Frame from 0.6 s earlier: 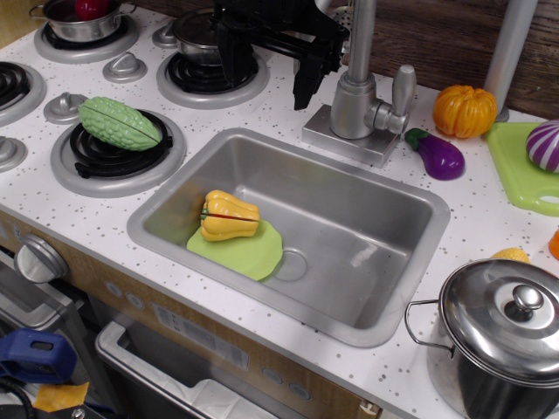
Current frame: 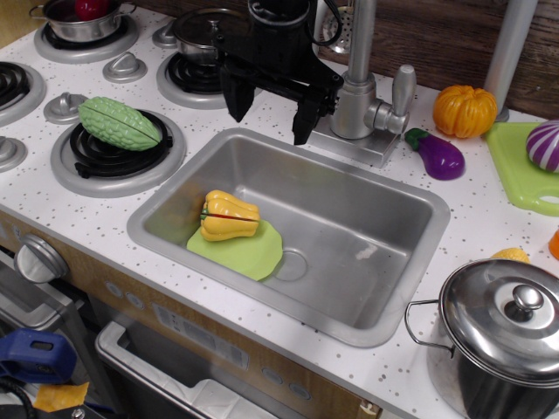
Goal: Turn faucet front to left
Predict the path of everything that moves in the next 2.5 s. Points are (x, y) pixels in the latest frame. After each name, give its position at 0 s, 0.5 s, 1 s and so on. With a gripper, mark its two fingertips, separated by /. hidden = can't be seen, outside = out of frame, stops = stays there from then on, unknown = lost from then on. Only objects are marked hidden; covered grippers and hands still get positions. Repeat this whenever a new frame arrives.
grey faucet spout: (342, 28) (342, 28) (341, 27) (331, 21) (323, 16) (314, 12)
black robot gripper: (238, 121)/(299, 145) (248, 93)/(309, 118) (255, 59)/(314, 86) (255, 51)/(291, 66) (252, 38)/(281, 51) (250, 31)/(278, 44)

